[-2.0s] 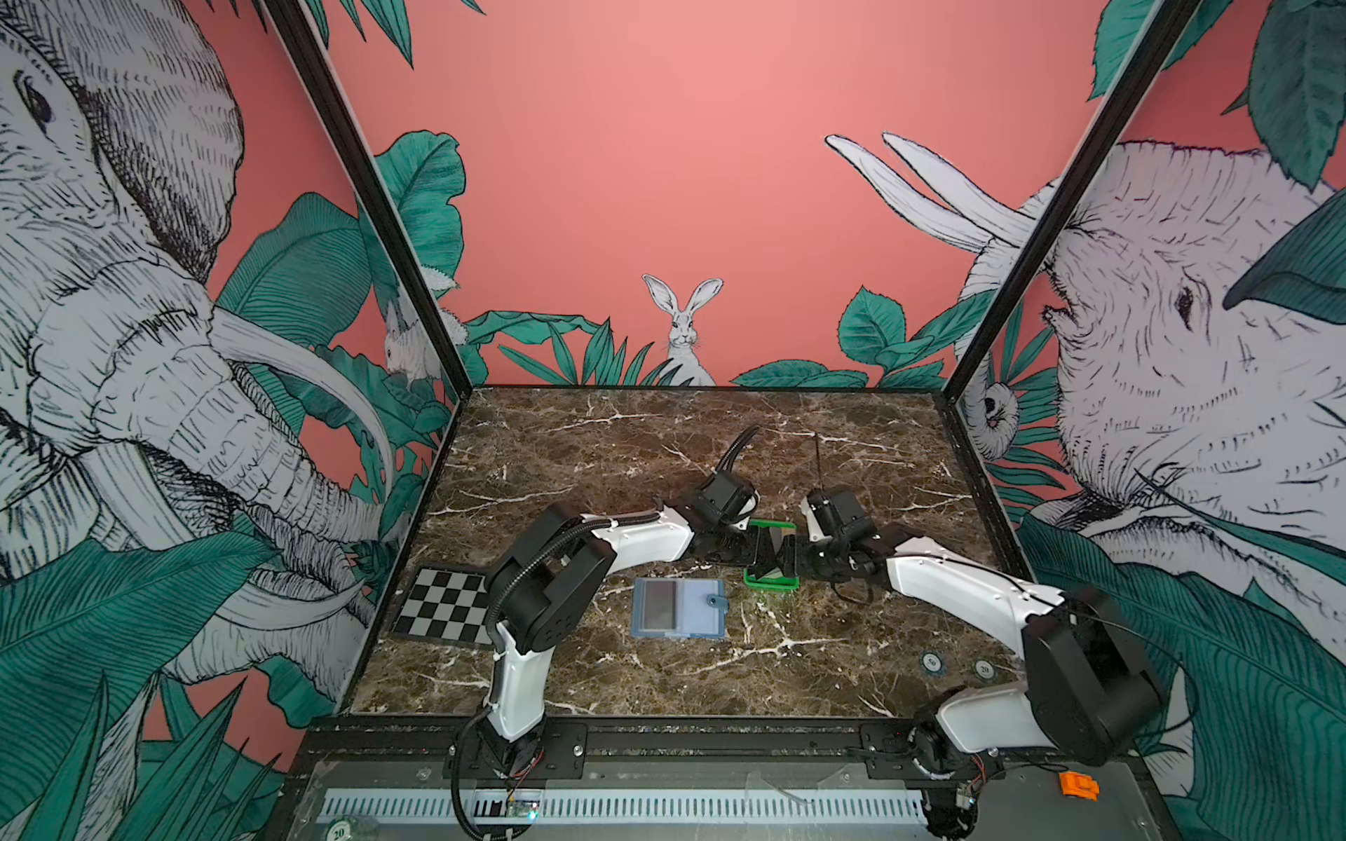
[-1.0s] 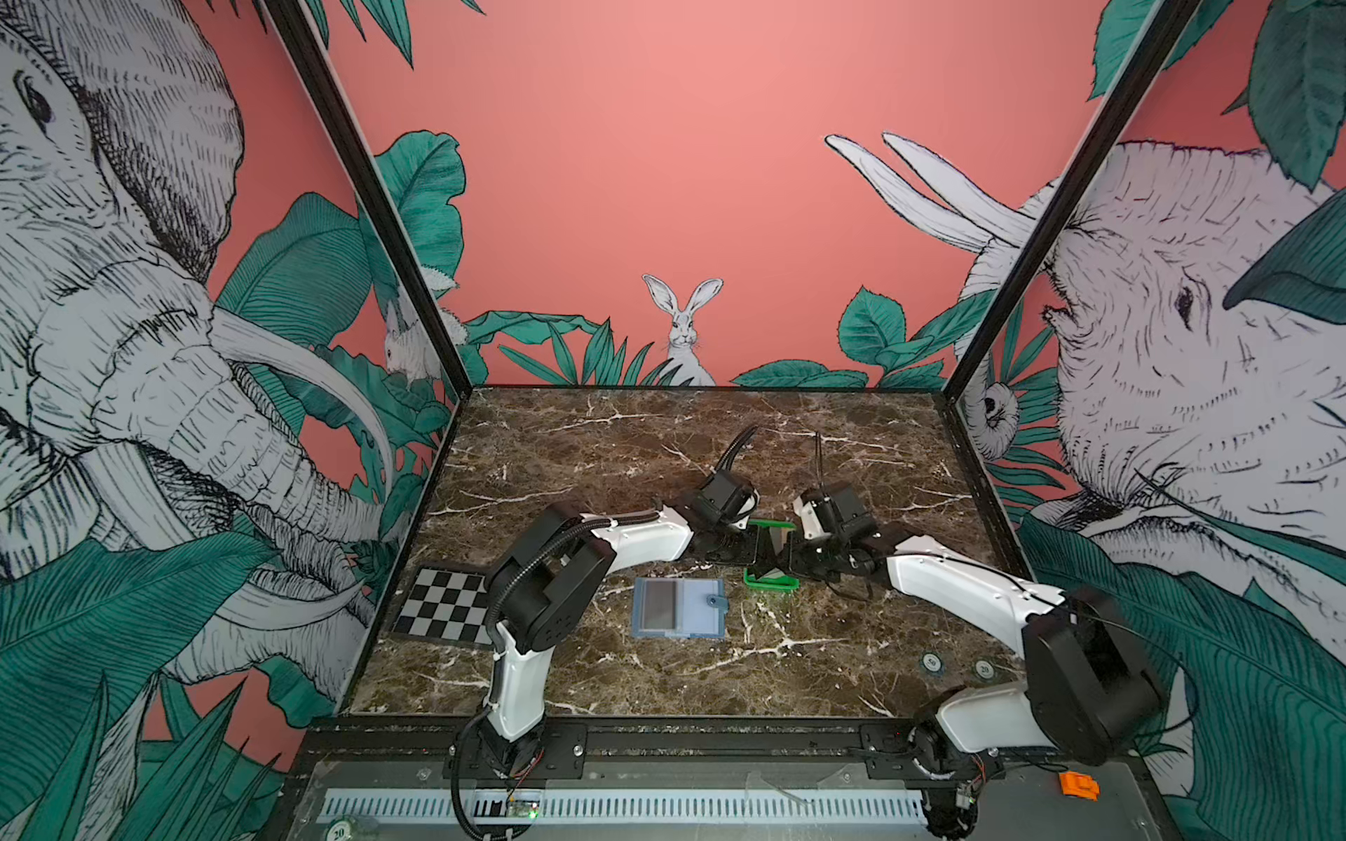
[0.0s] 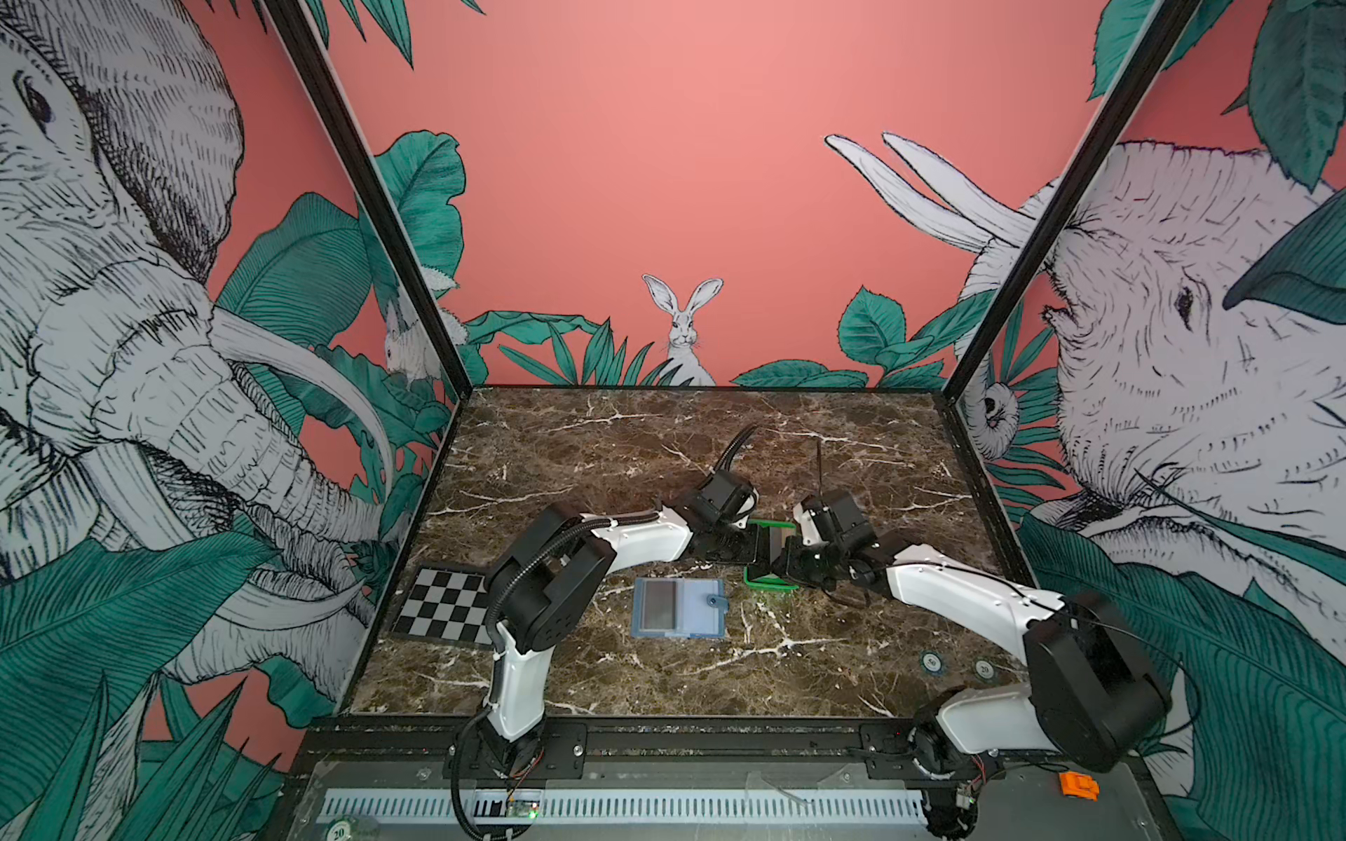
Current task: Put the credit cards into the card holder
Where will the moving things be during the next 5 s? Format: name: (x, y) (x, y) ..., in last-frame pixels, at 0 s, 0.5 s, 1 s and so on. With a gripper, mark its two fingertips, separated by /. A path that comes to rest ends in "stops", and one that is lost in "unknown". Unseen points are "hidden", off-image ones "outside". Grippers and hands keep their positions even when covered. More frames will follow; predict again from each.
left gripper: (753, 553)/(747, 559) (753, 553)/(747, 559) (753, 553)/(747, 559) (752, 549)/(745, 559) (744, 553)/(738, 568) (731, 565)/(726, 578) (733, 558)/(727, 567) (735, 549)/(731, 558) stops

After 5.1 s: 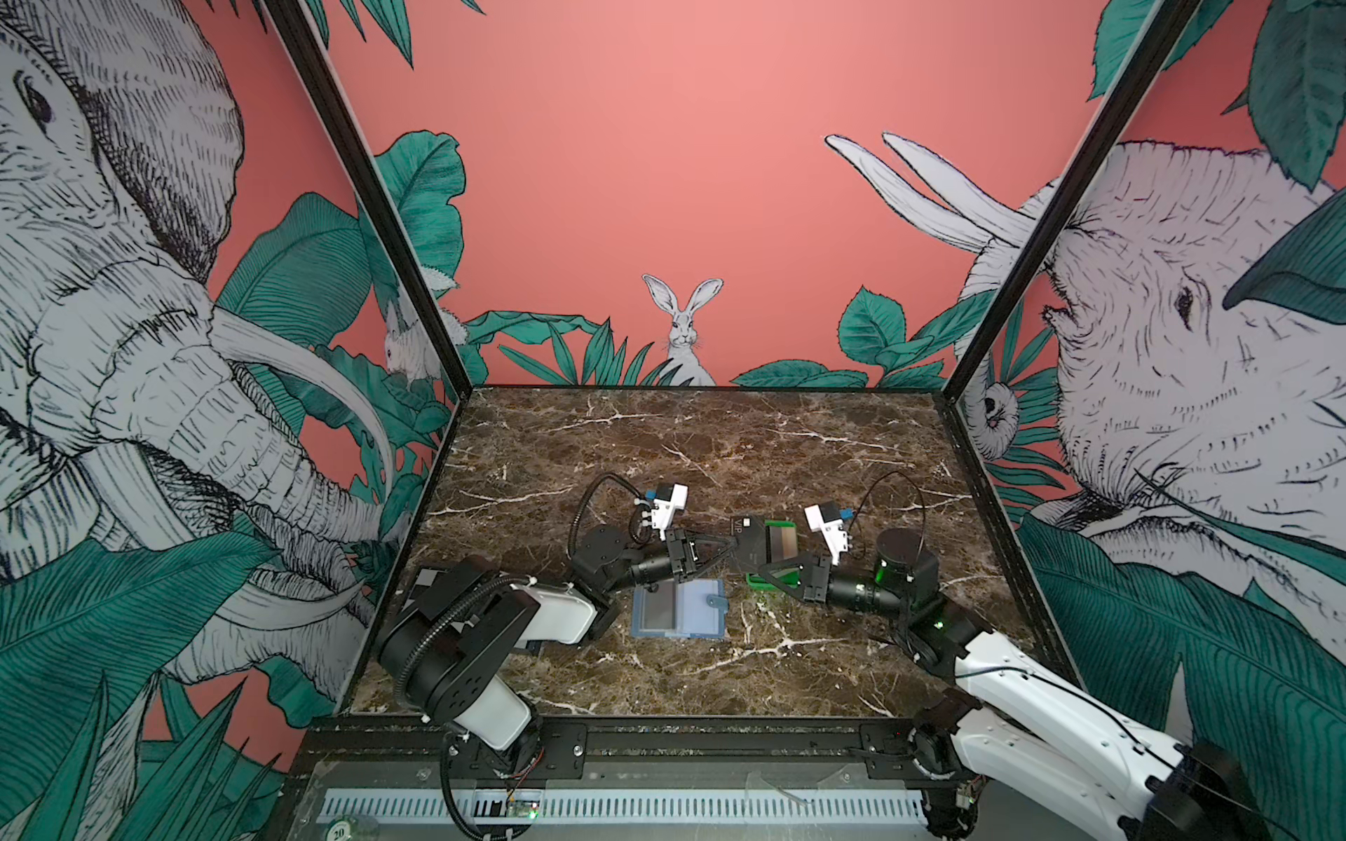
black credit card: (749, 542) (749, 540) (747, 540) (740, 553) (704, 561) (679, 587) (672, 595) stops
left gripper: (736, 545)/(734, 549) (736, 542)/(734, 547) (734, 542)/(732, 547) (728, 553)/(726, 557) (692, 559)/(690, 563) (667, 583)/(665, 587) (663, 590)/(660, 594) stops
right gripper: (761, 570)/(763, 576) (757, 568)/(759, 576) (753, 566)/(755, 576) (749, 574)/(753, 584) (732, 599)/(738, 612) (719, 614)/(723, 629) stops

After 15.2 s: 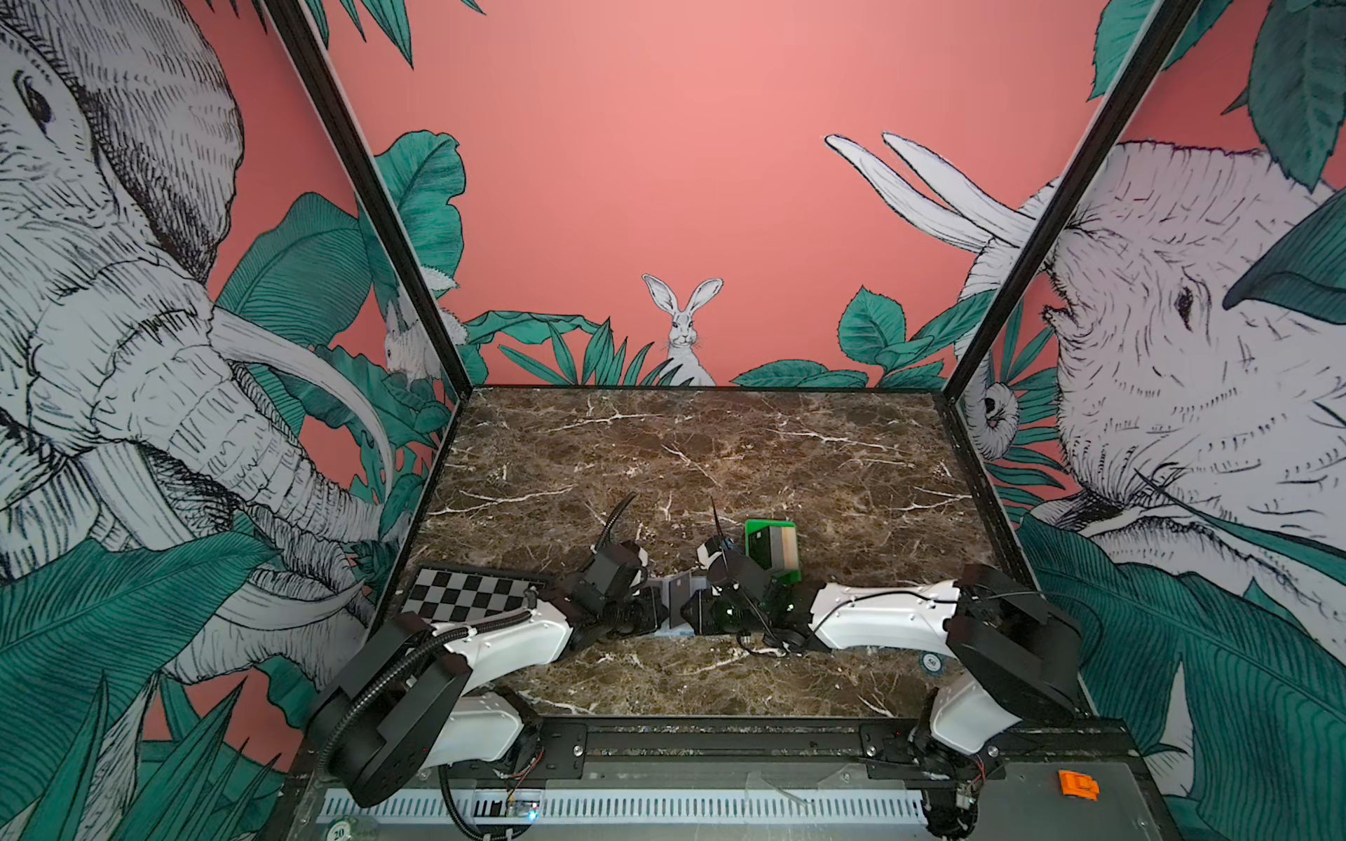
black credit card: (679, 601) (663, 602) (651, 605) stops
left gripper: (669, 610)/(665, 618) (655, 590)/(650, 600) (640, 583)/(632, 598) (640, 586)/(632, 599) (655, 584)/(647, 596) (678, 576)/(670, 589) (734, 549)/(726, 561) (751, 540)/(743, 551) stops
right gripper: (679, 610)/(690, 624) (666, 603)/(678, 621) (648, 601)/(662, 622) (648, 604)/(664, 625) (683, 592)/(697, 613) (728, 574)/(740, 594) (775, 558)/(783, 576) stops

